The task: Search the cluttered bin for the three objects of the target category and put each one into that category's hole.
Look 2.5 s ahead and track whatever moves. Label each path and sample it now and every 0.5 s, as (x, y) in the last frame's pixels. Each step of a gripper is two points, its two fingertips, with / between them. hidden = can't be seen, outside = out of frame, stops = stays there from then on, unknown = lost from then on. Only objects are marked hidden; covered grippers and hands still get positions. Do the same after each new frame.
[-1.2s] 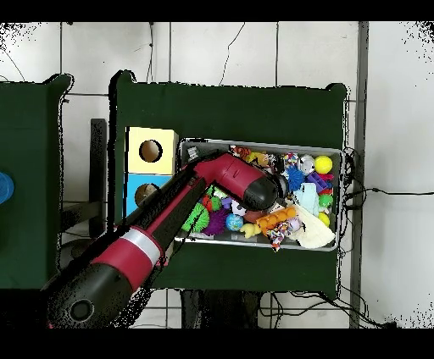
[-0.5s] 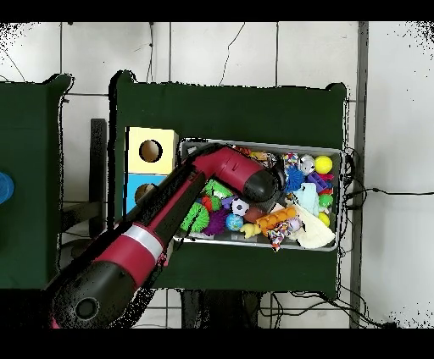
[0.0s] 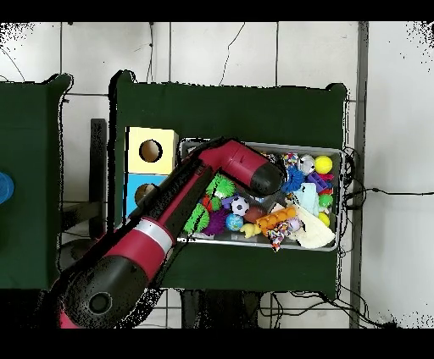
robot gripper: (262, 184)/(258, 171) (264, 183)/(260, 169) (266, 180)/(262, 166) (270, 177)/(266, 163) (274, 174)/(270, 161) (276, 174)/(272, 161)

